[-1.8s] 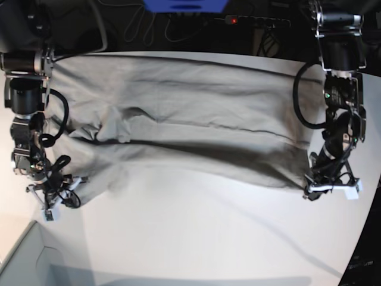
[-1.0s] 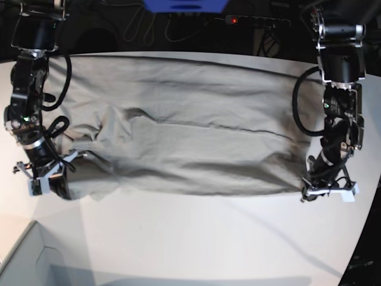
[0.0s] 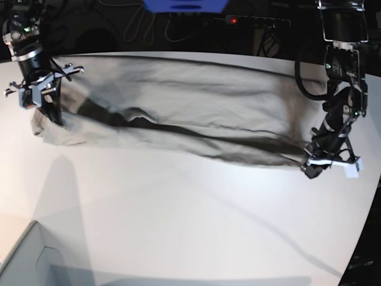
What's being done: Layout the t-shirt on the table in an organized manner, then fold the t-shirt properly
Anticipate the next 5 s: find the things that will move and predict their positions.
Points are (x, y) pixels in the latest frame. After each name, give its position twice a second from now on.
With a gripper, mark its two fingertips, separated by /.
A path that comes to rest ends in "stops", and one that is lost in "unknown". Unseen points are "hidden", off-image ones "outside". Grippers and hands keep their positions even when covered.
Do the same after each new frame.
grey t-shirt: (181, 110) (180, 107) (180, 107) (179, 104) (178, 102) (177, 101) (176, 99) (173, 98) (173, 98) (174, 103) (174, 105)
robot's left gripper: (311, 174)/(310, 174) (322, 159)/(321, 160) (320, 143)/(319, 144) (319, 145)/(319, 146) (319, 145)/(319, 146) (319, 141)/(318, 141) (318, 140)/(318, 140) (316, 119)/(316, 120) (314, 103)/(314, 103) (313, 103)/(308, 107) (331, 105)/(316, 120)
robot's right gripper: (60, 120)/(59, 120) (65, 100)/(64, 100) (67, 94)/(66, 94) (47, 95)/(46, 95) (47, 93)/(46, 93) (46, 78)/(45, 79) (46, 67)/(45, 67) (53, 73)/(53, 73) (59, 75)/(58, 75) (67, 88)/(66, 88) (65, 94)/(64, 94)

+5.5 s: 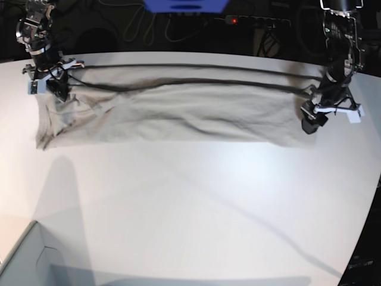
grey t-shirt: (174, 105) (173, 106) (176, 111) (154, 113) (145, 111) (138, 110) (134, 110) stops
robot's left gripper: (321, 110)/(306, 126) (304, 116)/(303, 116) (313, 150)/(313, 151) (228, 150)/(226, 151) (166, 128)/(164, 128) (147, 130)/(146, 129) (132, 127)/(131, 126) (138, 131)/(123, 125) (162, 148)/(149, 142) (156, 116)/(155, 116) (115, 98)/(115, 98)

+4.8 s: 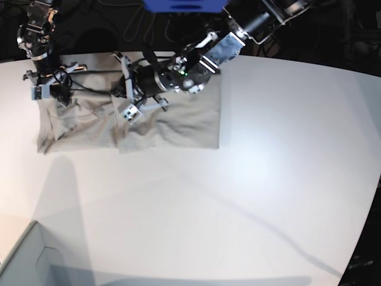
grey t-shirt: (133, 110) (133, 110) (133, 110) (132, 110) (129, 111) (127, 111) (135, 111) (157, 110) (169, 110) (173, 110) (179, 111)
robot's left gripper: (117, 92)/(117, 92) (180, 138)/(179, 137) (262, 139)/(248, 140) (265, 131)/(251, 133) (266, 132)/(252, 134) (281, 133)/(268, 136) (280, 130)/(267, 133) (280, 123)/(267, 126) (278, 109)/(266, 113) (227, 119)/(227, 119) (227, 120)/(227, 120)
robot's right gripper: (68, 98)/(67, 98) (70, 98)/(64, 98) (65, 105)/(44, 108) (56, 110)/(38, 111) (58, 116)/(40, 115) (52, 116)/(50, 116) (67, 124)/(64, 125) (141, 125)/(138, 127) (177, 120)/(175, 123) (183, 122)/(181, 125) (210, 114)/(208, 116)

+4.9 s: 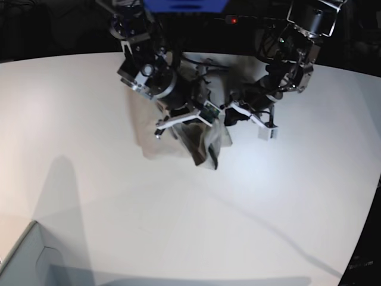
grey t-shirt: (179, 111) (178, 111) (177, 110) (176, 110) (175, 110) (176, 109) (180, 108) (178, 108) (167, 108) (150, 109) (141, 110)
robot's left gripper: (227, 120)/(227, 120) (227, 120)/(227, 120) (233, 122)/(220, 125) (247, 112)/(230, 113) (288, 116)/(274, 120) (301, 113)/(287, 118) (308, 112)/(295, 119) (300, 116)/(287, 122) stops
robot's right gripper: (210, 115)/(208, 118) (222, 112)/(220, 115) (218, 107)/(207, 127) (176, 125)/(160, 144) (172, 101)/(162, 112) (209, 77)/(202, 88) (154, 127)/(144, 135) (153, 105)/(132, 121) (135, 109)/(119, 121) (105, 122)/(103, 123) (96, 132)/(94, 133)

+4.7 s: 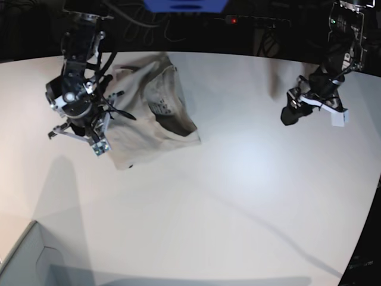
grey t-shirt: (141, 110) (141, 110) (141, 110) (142, 110) (143, 110) (145, 110) (146, 120) (139, 133) (131, 133) (124, 110) (118, 96)
robot's left gripper: (300, 116)/(287, 122) (299, 116)/(286, 123) (299, 113)/(286, 120) (265, 119)/(246, 124) (196, 107)/(169, 110) (191, 111)/(166, 116) (168, 121)/(164, 121) (176, 158)/(173, 155) (138, 161)/(138, 157) (129, 134)/(131, 130) (119, 126)/(121, 123)
robot's right gripper: (98, 129)/(96, 130) (120, 131)/(118, 133) (182, 130)/(180, 132) (153, 166)/(151, 168) (125, 151)/(123, 153) (115, 151)/(113, 152) (87, 148)/(85, 150) (59, 122)/(57, 123) (37, 107)/(35, 107) (36, 102)/(34, 103) (36, 103)/(34, 104)

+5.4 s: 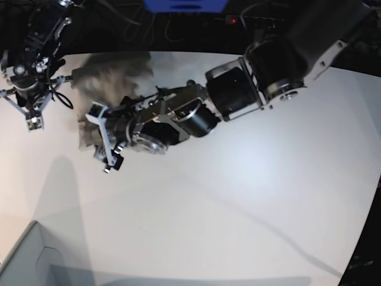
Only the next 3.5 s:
robot's left gripper: (105, 150)/(118, 124) (111, 200)/(111, 167) (278, 207)/(250, 194) (326, 143)/(299, 136) (327, 106)/(327, 106) (299, 26)/(299, 26) outside (252, 9)/(252, 9)
robot's right gripper: (39, 103)/(38, 103) (39, 103)/(38, 103) (69, 103)/(67, 103) (80, 87)/(79, 88) (38, 71)/(37, 71) (72, 8)/(70, 8) outside (94, 15)/(92, 15)

